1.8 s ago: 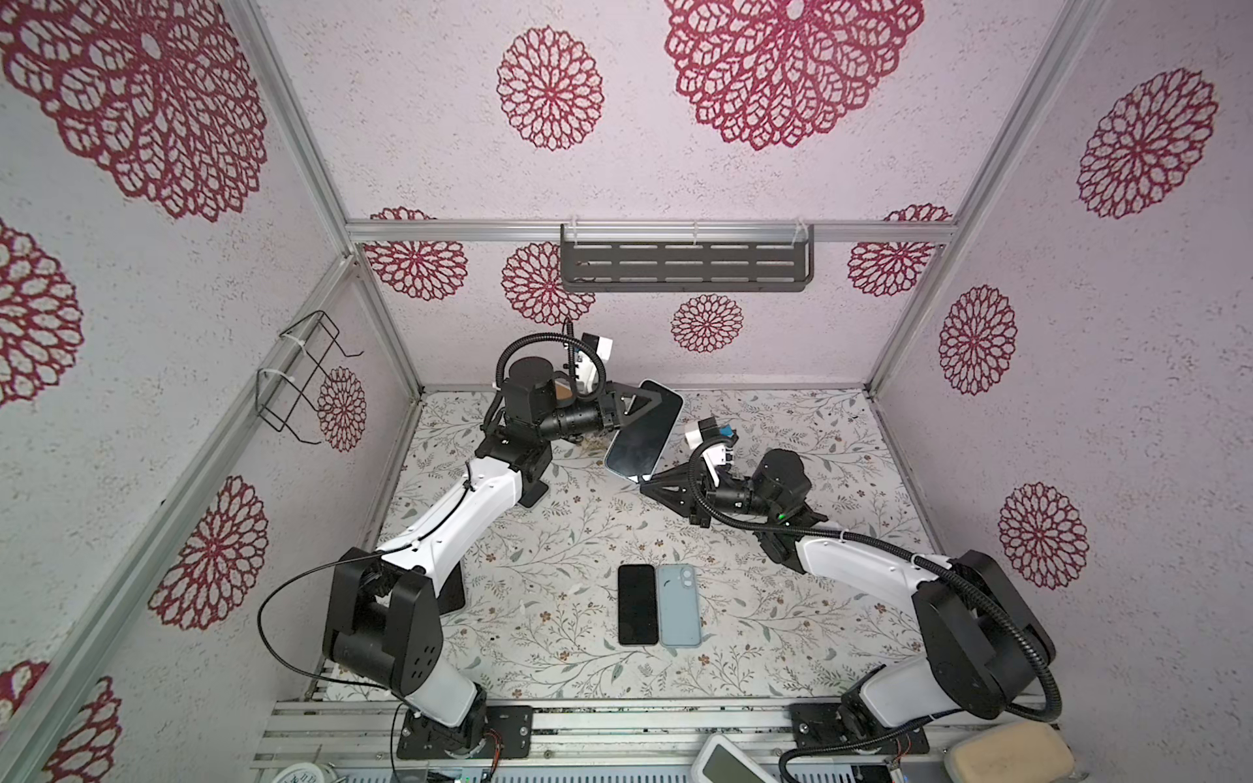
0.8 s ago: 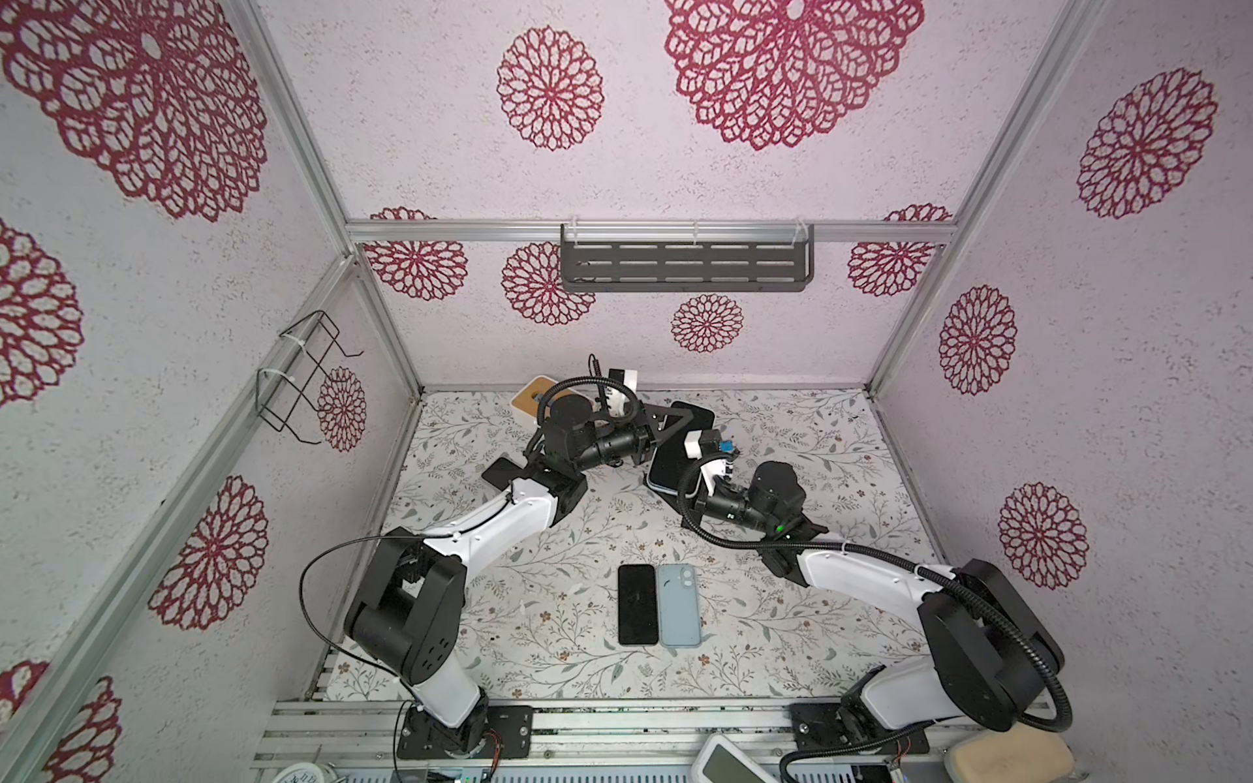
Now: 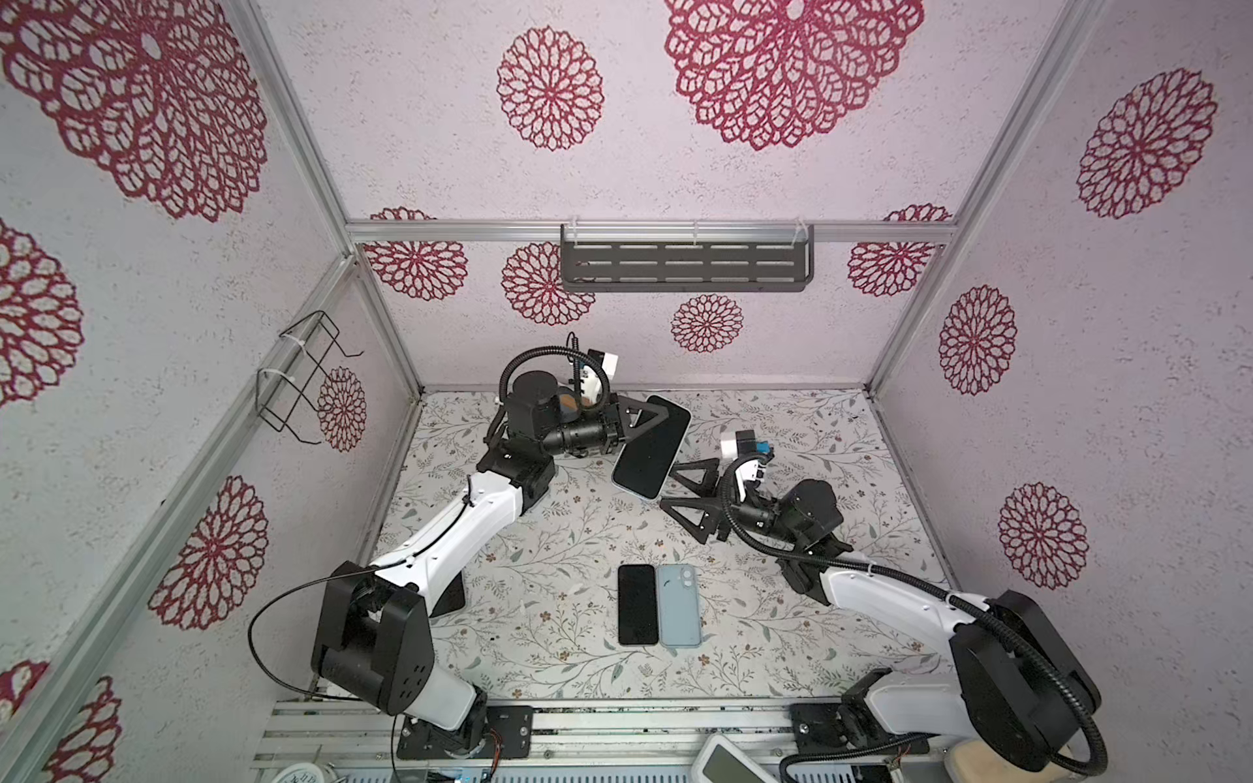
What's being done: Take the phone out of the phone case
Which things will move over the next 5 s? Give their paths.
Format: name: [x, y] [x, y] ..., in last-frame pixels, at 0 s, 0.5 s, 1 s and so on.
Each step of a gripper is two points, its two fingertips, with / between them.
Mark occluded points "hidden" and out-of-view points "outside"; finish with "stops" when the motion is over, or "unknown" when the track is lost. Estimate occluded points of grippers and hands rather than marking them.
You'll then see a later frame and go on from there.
black phone: [652, 446] [650, 446] [650, 446] [650, 447] [650, 450] [666, 452] [658, 447] [659, 445] [660, 438] [663, 430] [667, 423]
light blue phone case: [652, 448] [650, 448] [650, 448] [650, 449] [650, 452] [666, 454] [658, 449] [659, 447] [660, 440] [663, 432] [667, 425]
robot's right gripper: [662, 502]/[667, 470] [652, 502]/[651, 485] [647, 502]/[646, 491] [644, 504]/[643, 501] [644, 506]/[644, 503] [650, 501]/[650, 500] [669, 502]/[684, 477] [661, 497]/[668, 479] [661, 494]/[663, 486] [664, 486]/[667, 479] [671, 472]/[675, 465]

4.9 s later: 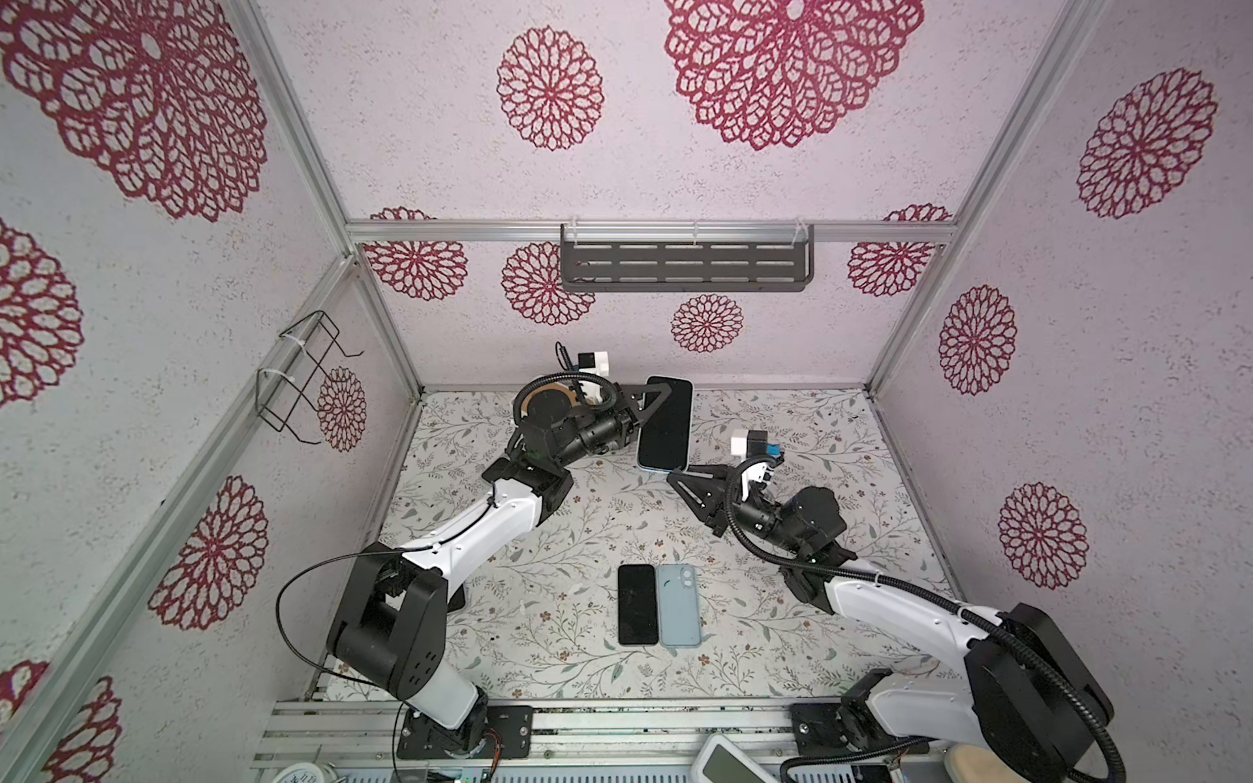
robot's right gripper: [670, 474]/[673, 467] [675, 467]/[677, 460] [691, 470]/[699, 455] [697, 474]/[707, 455] [699, 476]/[710, 459] [695, 478]/[706, 461] [685, 489]/[692, 469] [685, 487]/[690, 466] stops

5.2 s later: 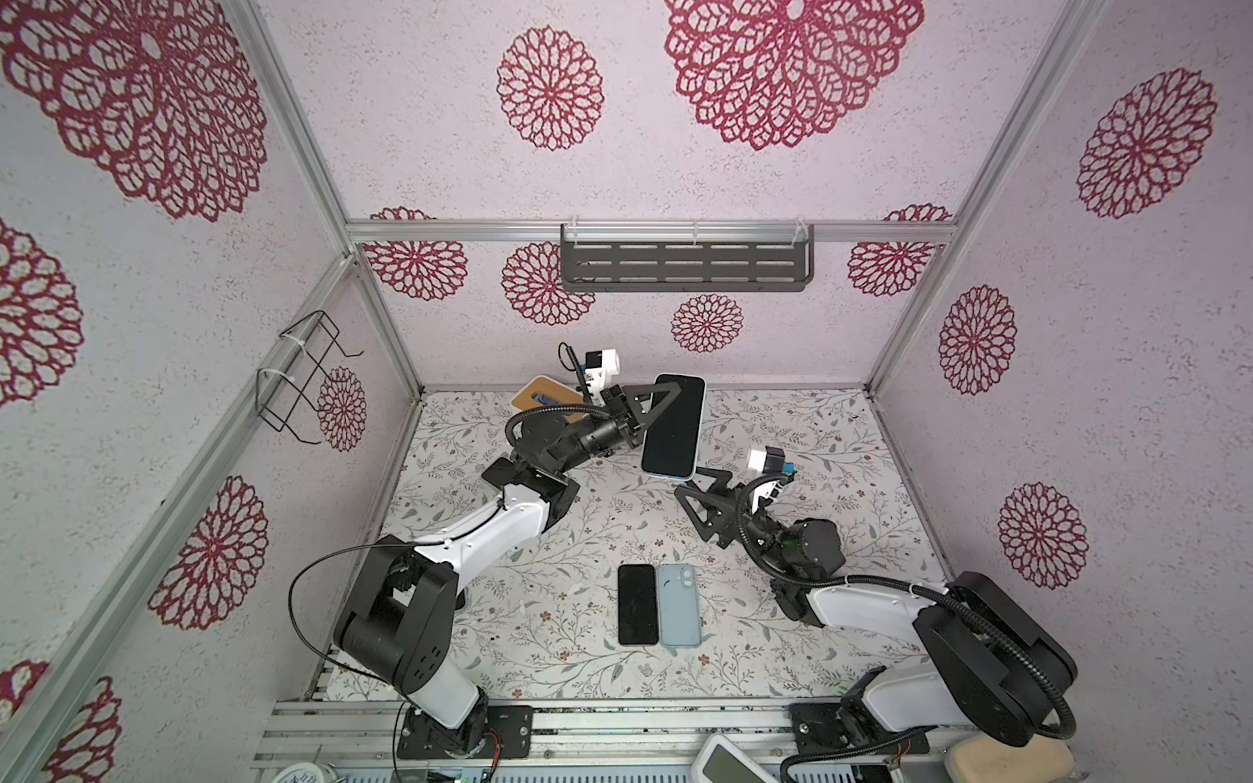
black phone: [673, 425] [652, 440] [657, 446] [659, 446] [660, 445] [661, 440] [670, 439] [669, 443] [667, 457] [673, 481] [681, 497]
light blue phone case: [673, 427] [652, 442] [657, 448] [659, 448] [660, 447] [661, 442] [670, 441] [669, 445] [667, 459] [673, 484] [682, 503]
robot's left gripper: [676, 389]/[676, 385] [664, 409]/[665, 405] [670, 415]/[672, 412] [673, 415]/[675, 412] [673, 415]/[674, 412] [672, 409]/[673, 406] [682, 406]/[683, 404] [679, 413]/[681, 410] [676, 422]/[677, 419] [671, 467]/[681, 455] [659, 483]/[680, 466]
robot's right gripper: [676, 490]/[679, 469] [672, 520]/[675, 494] [657, 517]/[660, 490] [654, 510]/[656, 485] [652, 506]/[655, 483] [653, 500]/[654, 479] [652, 490]/[655, 475] [665, 484]/[665, 472] [670, 473]/[670, 472] [680, 499]/[681, 499] [691, 515]/[691, 516]

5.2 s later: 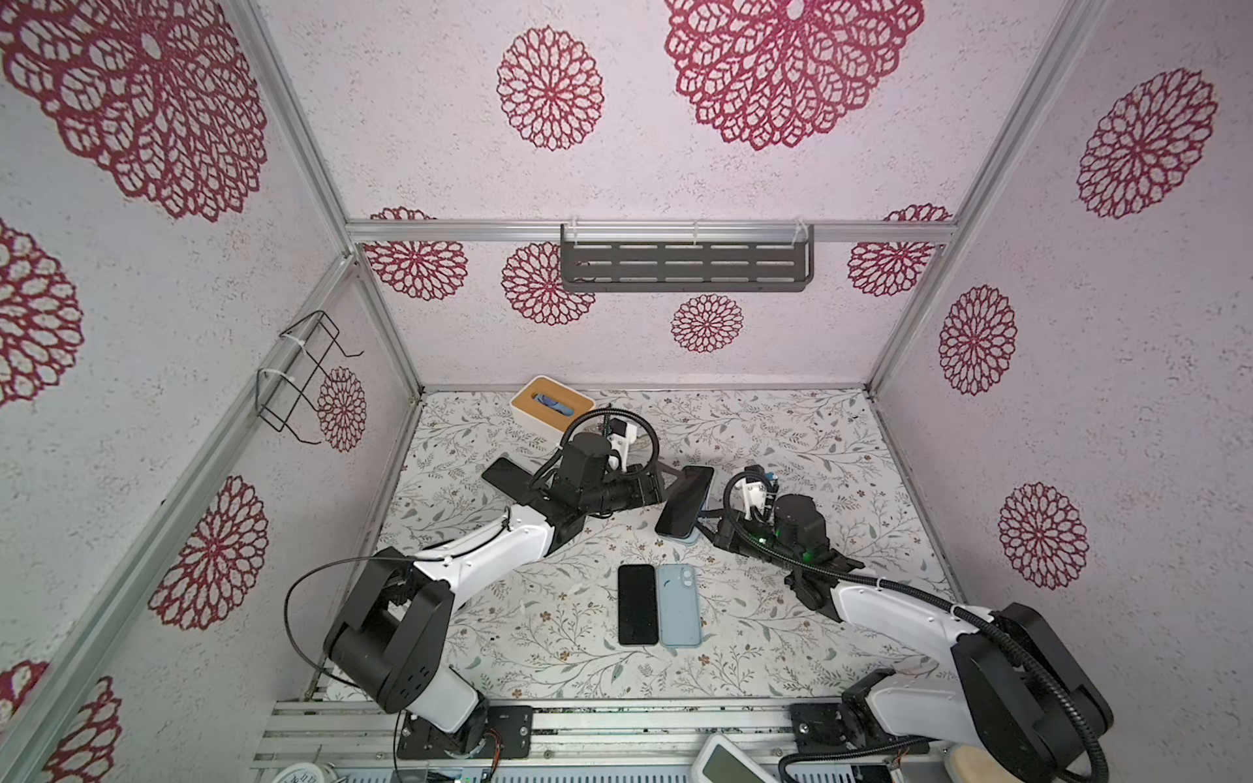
black phone: [683, 501] [687, 501] [685, 501] hidden hidden [621, 488] [629, 509] [632, 518] stops
robot's left gripper: [655, 485]/[684, 477] [659, 507]/[695, 525] [660, 511]/[688, 531] [670, 506]/[679, 513] [645, 500]/[650, 503] [606, 510]/[611, 513] [623, 523]/[627, 527] [636, 524]/[649, 535] [584, 505]/[621, 514] [583, 532]/[589, 532] [595, 535]/[598, 534]

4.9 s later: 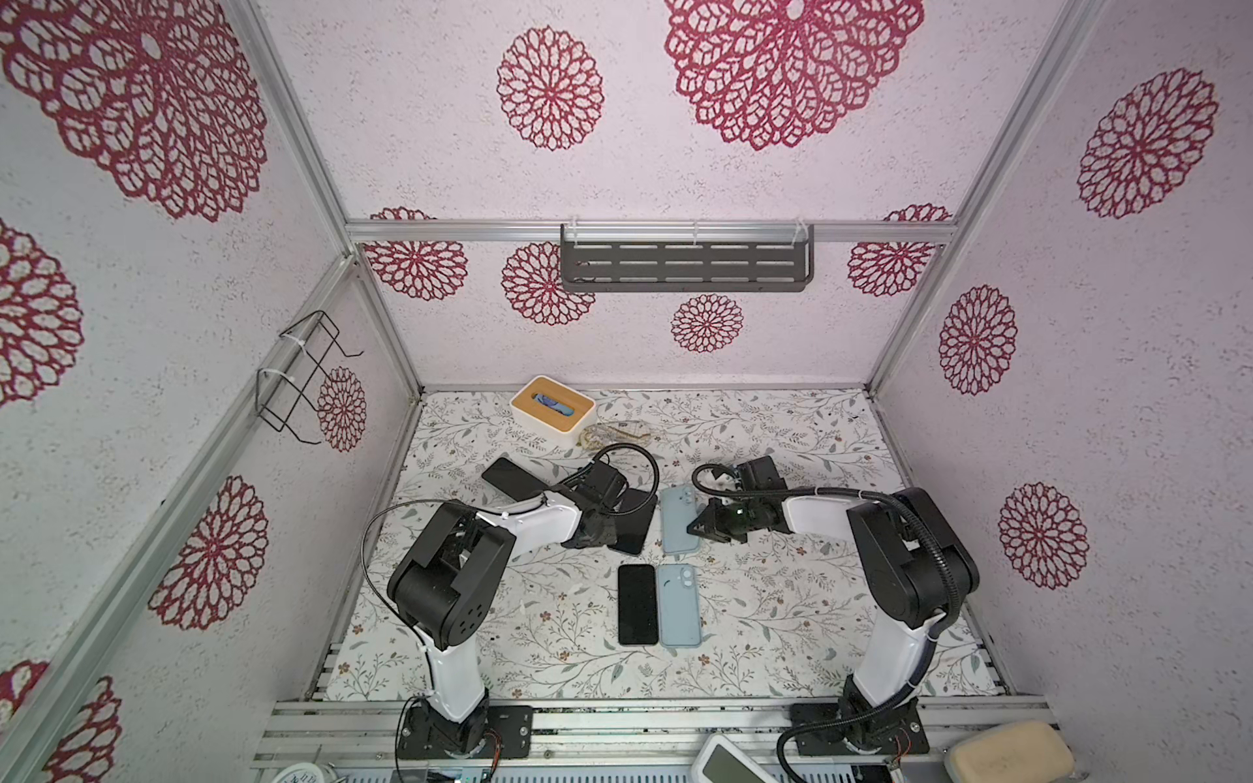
robot's left gripper: [592, 535]/[595, 535] [613, 536]/[615, 536] [603, 541]/[610, 541] [487, 510]/[535, 491] [494, 493]/[533, 468] [498, 498]/[534, 471] [498, 501]/[533, 474] [498, 497]/[529, 475] [502, 501]/[531, 482] [506, 512]/[540, 485] [500, 498]/[537, 474]
robot's right gripper: [688, 531]/[689, 531] [688, 531]/[689, 531] [681, 529]/[691, 532] [697, 504]/[737, 502] [679, 511]/[718, 499] [673, 517]/[712, 505] [667, 514]/[703, 500] [659, 520]/[694, 506] [606, 500]/[637, 492] [569, 493]/[598, 496] [568, 497]/[599, 497]

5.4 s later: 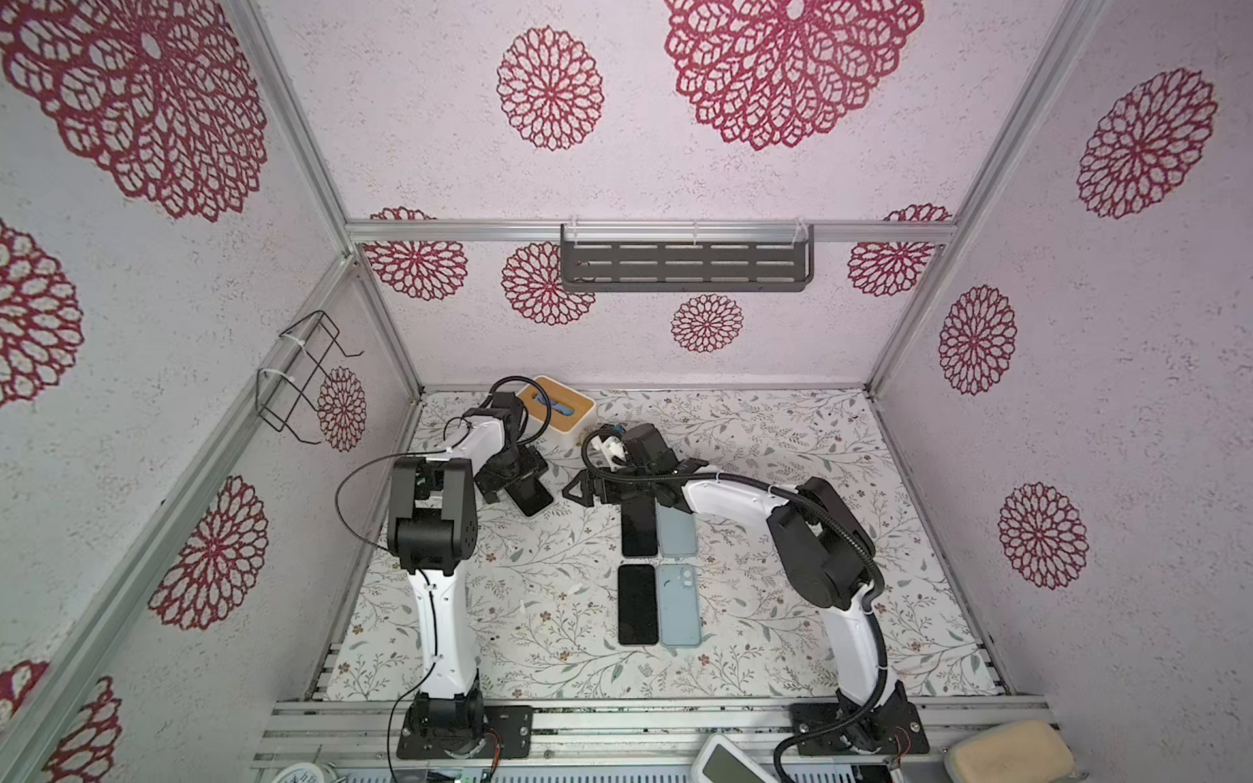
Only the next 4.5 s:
robot's left gripper: [498, 500]/[536, 477] [503, 500]/[539, 475] [509, 499]/[541, 479] [510, 501]/[540, 483] [528, 511]/[544, 500] [512, 522]/[552, 497] [518, 508]/[557, 487] [521, 507]/[557, 489] stops
robot's right gripper: [564, 492]/[595, 491] [558, 488]/[587, 487] [564, 484]/[592, 486] [560, 481]/[586, 486] [558, 481]/[583, 490] [557, 490]/[582, 499] [572, 490]/[600, 493] [577, 485]/[602, 487] [567, 495]/[591, 501] [551, 503]/[575, 511]

